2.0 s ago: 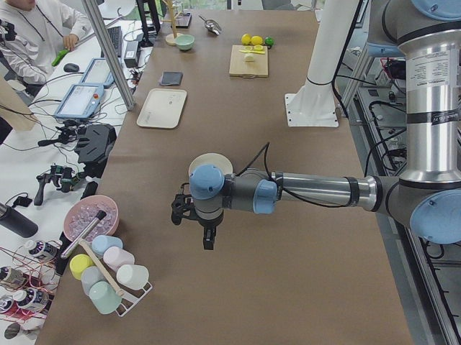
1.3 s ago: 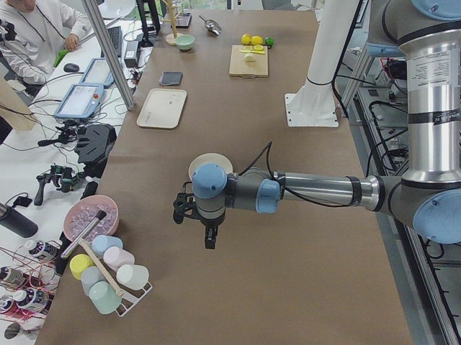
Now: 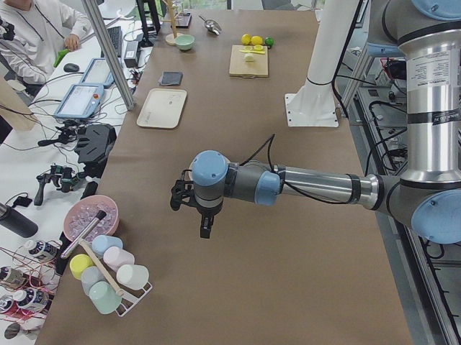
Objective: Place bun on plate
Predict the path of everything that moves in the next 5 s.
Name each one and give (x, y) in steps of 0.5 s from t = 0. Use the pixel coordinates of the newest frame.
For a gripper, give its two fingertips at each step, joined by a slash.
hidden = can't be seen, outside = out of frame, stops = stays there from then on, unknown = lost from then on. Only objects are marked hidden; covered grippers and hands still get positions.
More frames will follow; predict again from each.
round cream plate: hidden hidden hidden hidden (211, 171) (211, 171) (212, 169) (212, 162) (208, 134) (213, 117) (226, 111)
robot's left gripper: (206, 234)/(211, 209) (184, 227)/(194, 203) (179, 221)/(192, 198) (190, 203)/(198, 183) (197, 201)/(203, 182) (202, 197)/(207, 181) (206, 195)/(209, 185) (206, 183)/(207, 182) (203, 149)/(203, 149) (216, 126)/(216, 125) (230, 122)/(230, 121)
robot's right gripper: outside outside outside (225, 2)/outside (225, 7)/(223, 1) stops

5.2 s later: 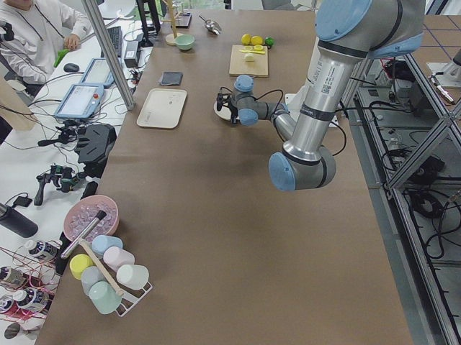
small pale bun: (249, 58) (249, 58) (249, 58) (249, 58) (249, 58) (249, 58) (243, 64) (235, 71) (231, 91) (233, 102) (236, 110)
robot's left gripper: (232, 122)/(232, 121) (228, 122)/(229, 112) (208, 137)/(210, 120) (188, 168)/(194, 149) (185, 179)/(191, 159) (184, 180)/(191, 160) (185, 181)/(191, 161) (186, 183)/(191, 163) (187, 185)/(193, 165) (188, 187)/(194, 167) (189, 189)/(194, 169)
robot's right gripper: (225, 7)/(223, 2) (224, 10)/(224, 5) (223, 28)/(224, 21) (230, 46)/(231, 39) (243, 55)/(243, 48) (249, 60)/(249, 53) (248, 60)/(248, 58) (237, 72)/(237, 69) (232, 93)/(232, 90) (236, 109)/(236, 105) (236, 110)/(236, 101)

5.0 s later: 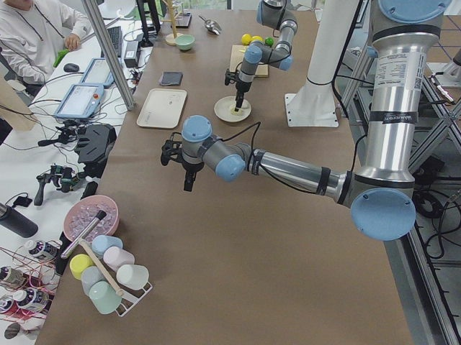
robot's left gripper: (189, 189)/(194, 168) (187, 212)/(194, 190) (208, 251)/(213, 225) (209, 256)/(214, 230) (208, 255)/(213, 229) (206, 253)/(212, 227) stops
robot's right gripper: (237, 110)/(237, 102) (222, 95)/(223, 86) (213, 65)/(212, 56) (219, 33)/(217, 24) (231, 4)/outside (244, 0)/outside stops

